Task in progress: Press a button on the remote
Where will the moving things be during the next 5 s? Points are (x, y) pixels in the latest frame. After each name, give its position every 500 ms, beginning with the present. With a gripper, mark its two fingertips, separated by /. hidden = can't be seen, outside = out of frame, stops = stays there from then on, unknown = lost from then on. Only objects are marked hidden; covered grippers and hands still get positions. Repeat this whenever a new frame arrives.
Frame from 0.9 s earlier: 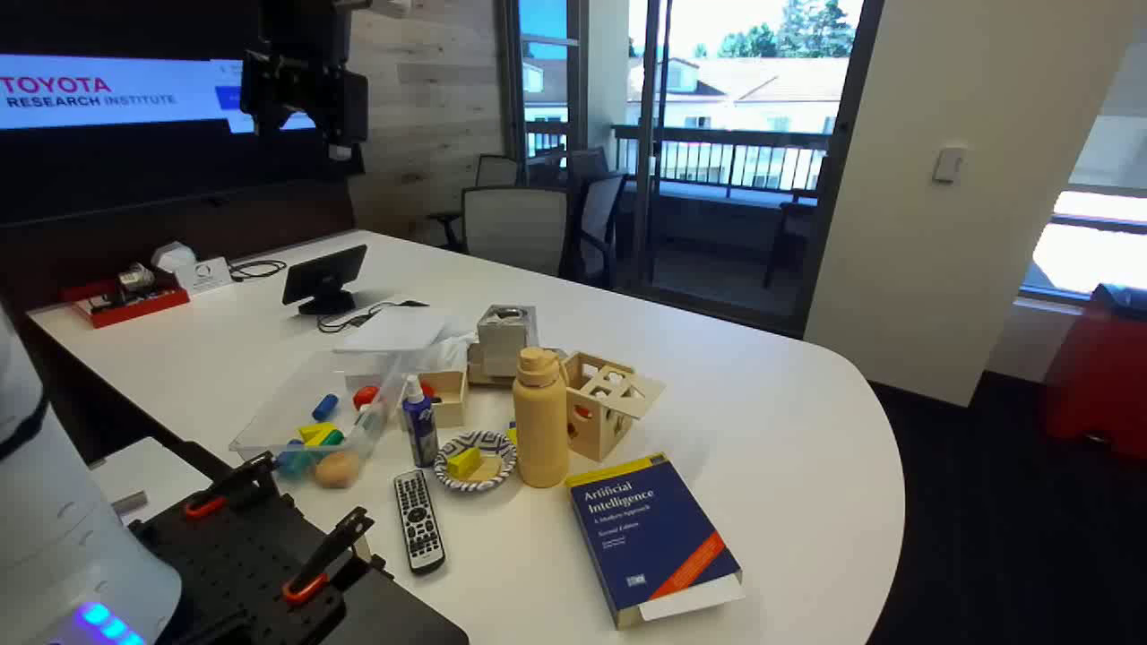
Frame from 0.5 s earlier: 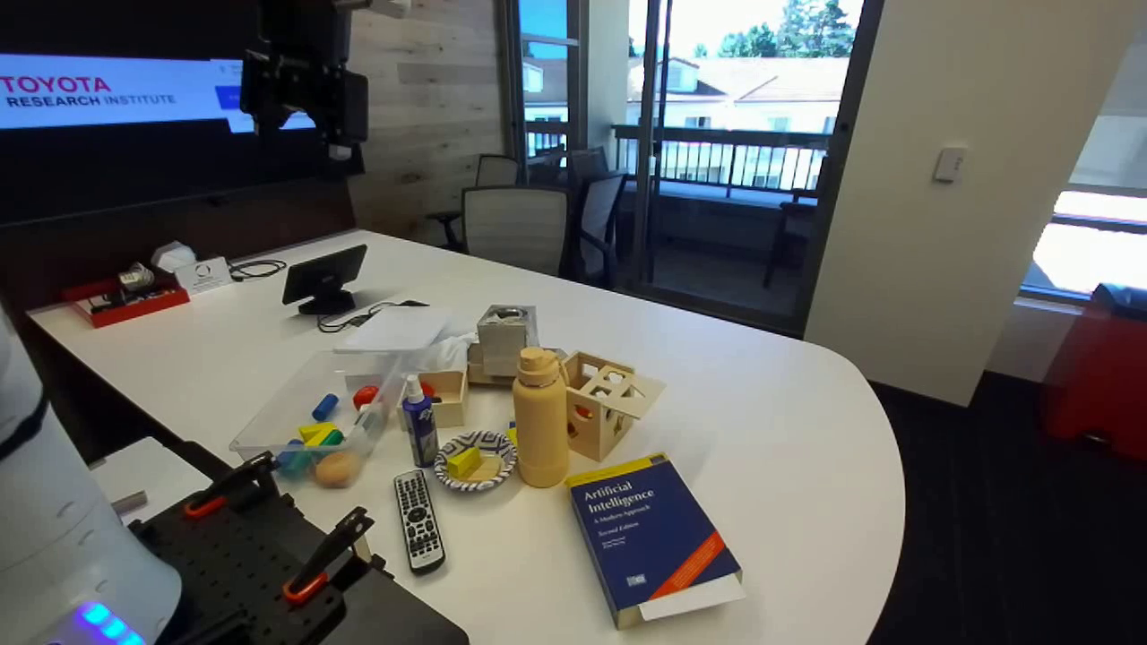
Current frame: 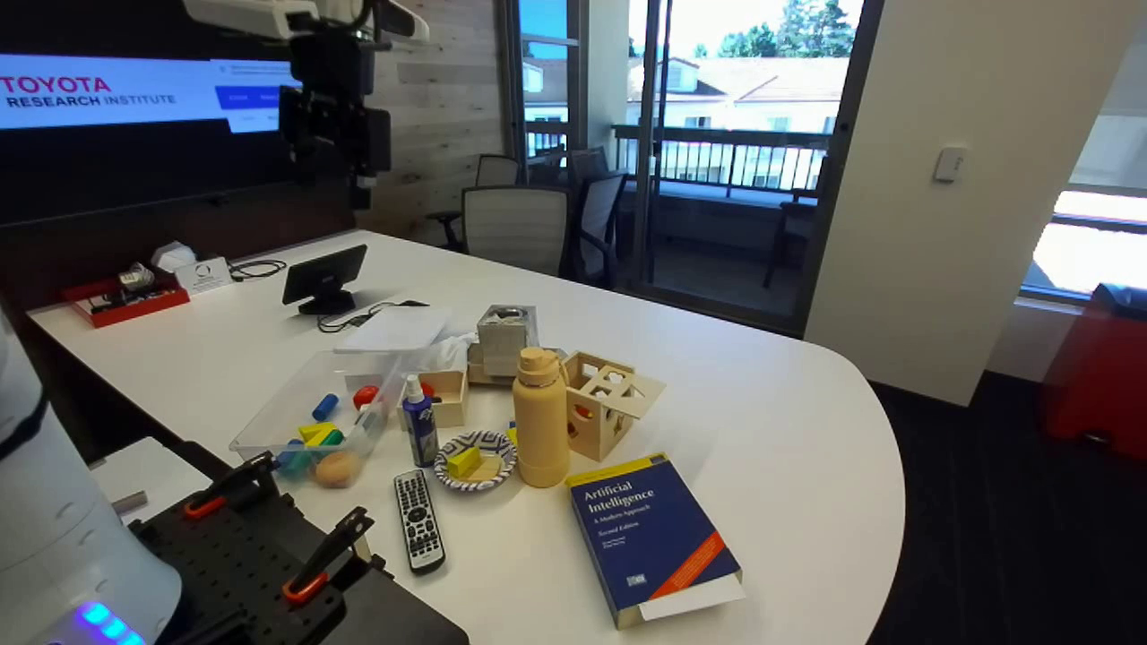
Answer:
gripper: (363, 209)/(313, 189) (414, 290)/(375, 267) (409, 380)/(382, 349) (397, 435)/(386, 408) (394, 450)/(393, 446) (409, 479)/(409, 479) (409, 497)/(409, 497) (405, 511)/(405, 511) (403, 510)/(403, 510) (415, 512)/(414, 511) (418, 514)/(418, 513)

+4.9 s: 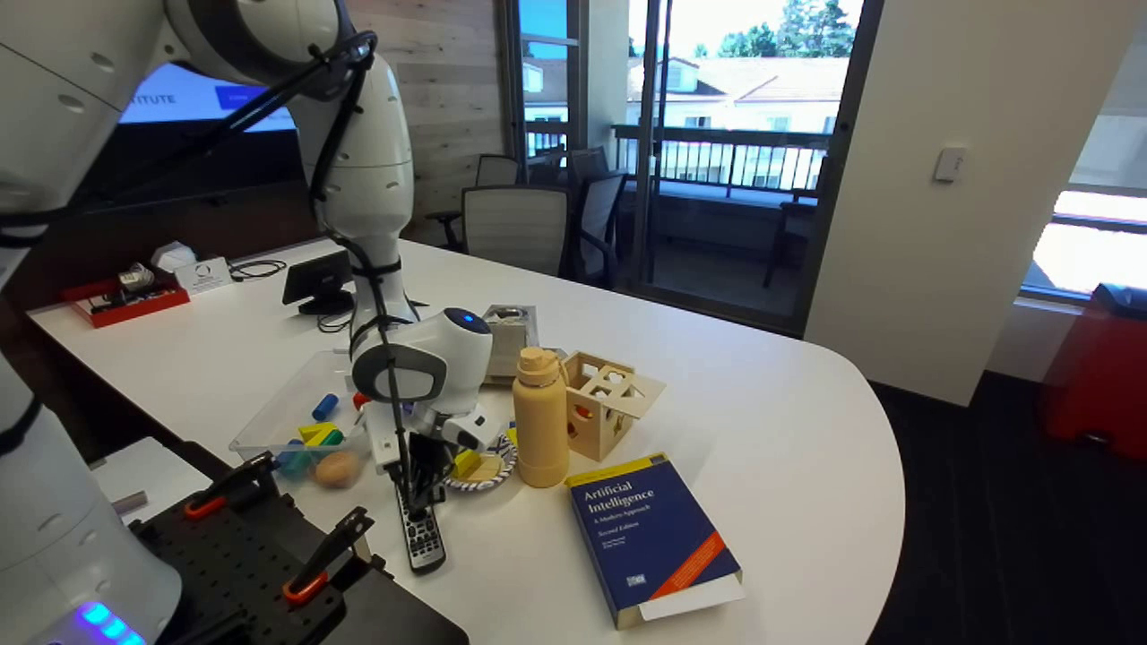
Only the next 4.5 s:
gripper: (418, 514)/(418, 513) (418, 514)/(418, 513) (418, 514)/(418, 513) (418, 514)/(418, 514) (418, 514)/(418, 514) (418, 513)/(418, 513) (417, 498)/(417, 498) (419, 460)/(415, 454) (443, 390)/(422, 373) (449, 326)/(419, 309)

